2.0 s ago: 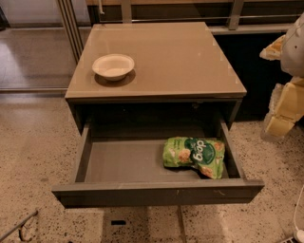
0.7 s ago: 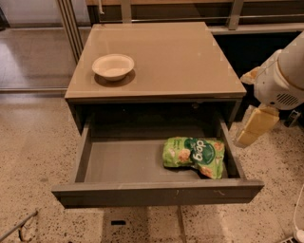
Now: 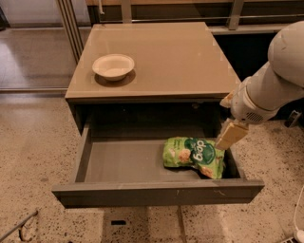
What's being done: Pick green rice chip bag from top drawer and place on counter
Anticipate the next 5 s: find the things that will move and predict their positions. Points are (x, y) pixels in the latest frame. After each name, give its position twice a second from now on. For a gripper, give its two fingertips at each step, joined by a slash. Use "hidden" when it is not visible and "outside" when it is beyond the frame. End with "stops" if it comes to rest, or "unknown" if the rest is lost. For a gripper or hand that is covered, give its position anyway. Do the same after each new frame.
green rice chip bag: (194, 155) (194, 155) (194, 155) (194, 155) (194, 155) (194, 155) (194, 155) (194, 156) (195, 156) (195, 149) (198, 140)
robot gripper: (219, 148)/(221, 103) (208, 158)/(213, 107) (205, 162)/(211, 108) (202, 162)/(208, 112) (197, 165)/(203, 119) (190, 170)/(198, 126) (186, 174)/(194, 132) (183, 171)/(191, 137) (184, 167)/(190, 140) (185, 157)/(189, 135) (188, 149)/(191, 127)

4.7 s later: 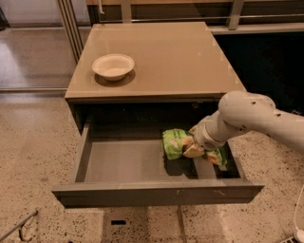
green rice chip bag: (195, 146) (199, 137) (200, 131) (200, 121) (202, 103) (202, 102) (201, 93) (199, 79) (196, 68) (192, 65) (190, 64)
robot gripper: (185, 154)/(189, 133) (189, 146)/(192, 124) (190, 141)/(192, 117) (190, 132)/(191, 107) (191, 115)/(193, 87) (191, 115)/(193, 86) (190, 104)/(192, 76) (190, 90)/(192, 64) (187, 78)/(190, 54) (184, 74)/(189, 51) (182, 73)/(188, 51)

